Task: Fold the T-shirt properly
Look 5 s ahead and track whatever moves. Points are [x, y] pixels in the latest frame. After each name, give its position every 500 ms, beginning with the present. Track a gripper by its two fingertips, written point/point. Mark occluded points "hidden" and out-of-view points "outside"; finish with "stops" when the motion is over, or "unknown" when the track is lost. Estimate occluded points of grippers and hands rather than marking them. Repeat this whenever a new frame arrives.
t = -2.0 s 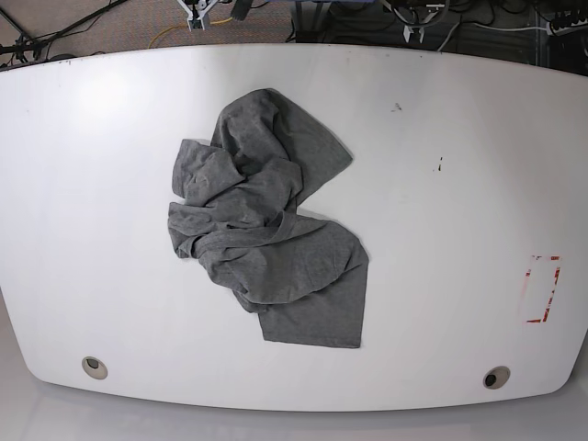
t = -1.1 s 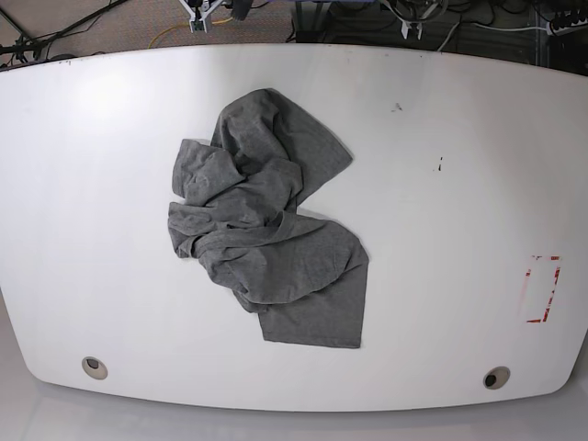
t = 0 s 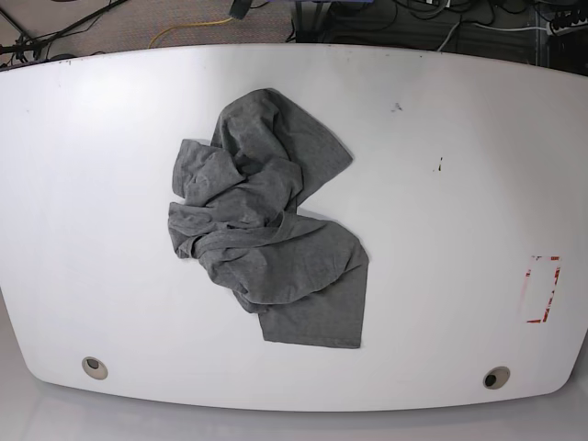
grey T-shirt: [272, 223] [272, 223] [272, 223] [272, 223] [272, 223] [272, 223] [272, 223] [272, 223] [279, 220] [302, 211] [312, 206]
robot's left gripper: [437, 1]/outside [457, 9]/[436, 5] [469, 40]/[437, 35] [446, 81]/[409, 73] [418, 145]/[381, 136] [387, 171]/[353, 159] [364, 182]/[333, 167] [339, 180]/[322, 171] [351, 175]/[350, 174] [384, 161]/[383, 160] [391, 160]/[390, 160]
robot's right gripper: outside outside [171, 39]/[154, 39] [182, 100]/[157, 102] [188, 134]/[161, 138] [184, 149]/[157, 153] [185, 148]/[158, 152] [185, 153]/[157, 157] [207, 201]/[180, 209] [299, 195]/[279, 219] [349, 203]/[335, 230]

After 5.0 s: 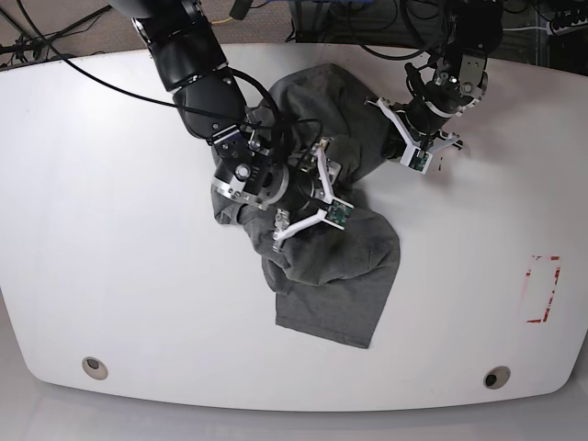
grey T-shirt: [312, 206] [312, 206] [311, 206] [311, 206] [311, 206] [314, 202] [336, 195] [375, 229] [388, 264] [385, 300] [381, 336]
robot's left gripper: [391, 160]/[390, 160] [390, 161]/[389, 161] [390, 161]/[389, 160] [389, 161]/[388, 160] [389, 161]/[388, 160] [390, 161]/[389, 161] [441, 192]/[440, 192] [500, 274]/[499, 273] [552, 349]/[550, 350] outside outside
robot's right gripper: [349, 203]/[335, 230] [343, 205]/[329, 230] [359, 184]/[348, 210] [349, 204]/[335, 227] [349, 209]/[335, 232] [339, 227]/[338, 229] [290, 303]/[289, 304] [244, 381]/[242, 382] outside outside [121, 424]/[119, 425]

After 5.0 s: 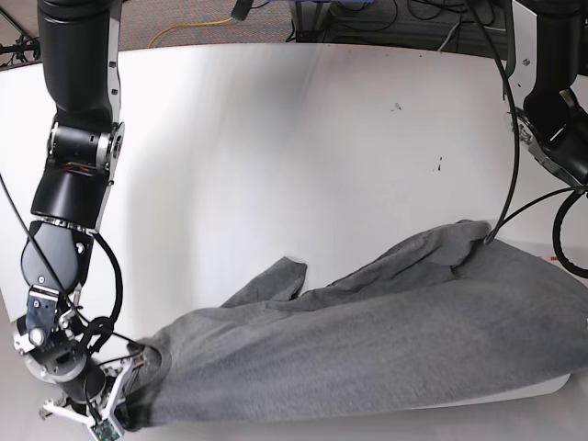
grey T-shirt: [381, 336] [373, 277] [331, 241] [323, 227] [323, 223] [323, 223] [323, 223] [327, 240] [342, 283] [338, 329] [335, 365]
robot's left gripper: outside outside [569, 207]/[568, 207] [561, 179]/[560, 178] [566, 177]/[565, 177] [556, 178]/[555, 178] [559, 193]/[558, 193] [540, 263]/[539, 263] [542, 360]/[541, 360] [586, 427]/[585, 427] outside
robot's right gripper: [121, 424]/[119, 425] [131, 325]/[129, 326] [148, 235]/[146, 236] [171, 175]/[169, 176] [192, 159]/[168, 168] [189, 176]/[160, 183] [180, 179]/[178, 180] [130, 236]/[128, 237] [101, 340]/[100, 341] [84, 430]/[82, 431] outside

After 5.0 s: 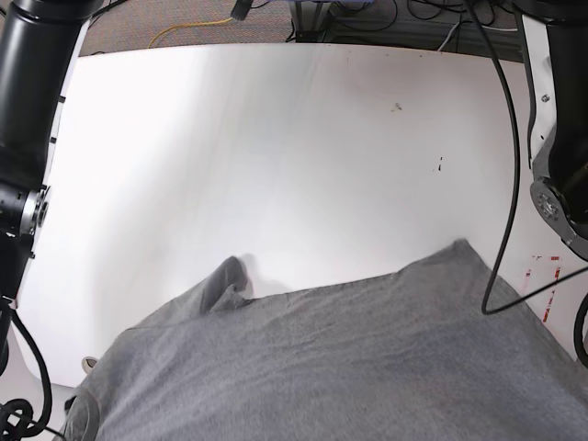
grey T-shirt: [335, 365] [333, 375] [342, 336] [335, 287] [324, 238] [312, 189] [307, 179] stops
robot's left gripper: outside outside outside [570, 287]/[569, 287] [556, 195]/[555, 195] [553, 153]/[552, 153] [539, 174]/[538, 173] [535, 197]/[534, 196] [532, 210]/[513, 202] [539, 224]/[506, 208] [517, 191]/[484, 175]
robot's right gripper: outside outside [88, 393]/[87, 394] [100, 284]/[99, 285] [112, 197]/[110, 197] [130, 132]/[129, 133] [129, 115]/[127, 116] [130, 111]/[128, 112] [130, 111]/[128, 112] [120, 121]/[83, 127] [121, 104]/[87, 105]

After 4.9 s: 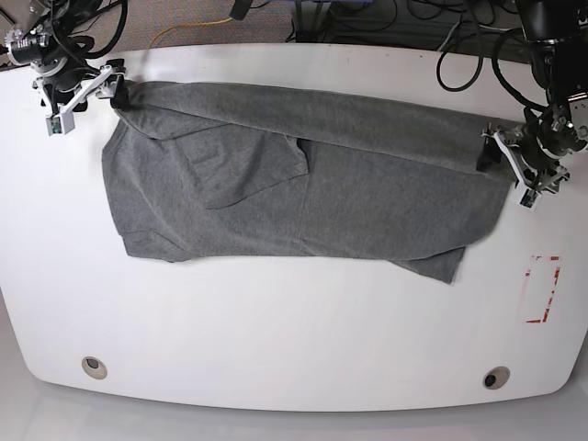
grey T-shirt: [306, 176] [305, 175] [305, 164] [304, 141] [306, 136] [306, 136] [306, 136] [306, 137] [306, 138] [307, 138] [310, 148]
robot's left gripper: [516, 196]/[483, 180] [514, 176]/[487, 165] [515, 153]/[494, 144] [529, 112]/[508, 104] [537, 154]/[500, 138] [547, 233]/[506, 219] [499, 249]/[463, 240] [476, 239]/[458, 235] [466, 238]/[465, 238] [466, 238]/[464, 238] [487, 246]/[486, 246]
robot's right gripper: [119, 109]/[84, 111] [130, 95]/[105, 93] [133, 95]/[131, 95] [122, 84]/[106, 87] [107, 122]/[81, 129] [97, 182]/[71, 186] [106, 205]/[81, 207] [106, 205]/[81, 206] [127, 242]/[105, 240] [172, 246]/[151, 244] [146, 252]/[145, 252]

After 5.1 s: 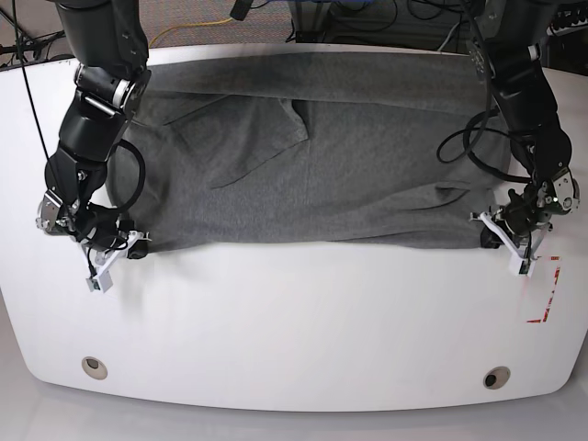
grey T-shirt: [311, 152] [316, 186] [323, 197] [322, 168] [320, 155] [320, 153] [320, 153] [320, 153] [321, 152] [323, 149] [315, 149]
robot's left gripper: [491, 257]/[490, 257] [508, 294]/[507, 294] [520, 299]/[519, 299] [523, 233]/[522, 233] [511, 178]/[510, 177] [528, 170]/[498, 158] [526, 162]/[497, 149] [522, 153]/[495, 141] [502, 146]/[502, 146] [503, 146]/[502, 146] [511, 150]/[498, 144]
robot's right gripper: [140, 259]/[139, 259] [135, 288]/[133, 288] [127, 285]/[126, 285] [125, 234]/[124, 235] [148, 195]/[126, 202] [165, 245]/[129, 250] [202, 247]/[176, 252] [208, 244]/[206, 244] [188, 246]/[187, 246] [178, 198]/[177, 199] [143, 180]/[116, 186]

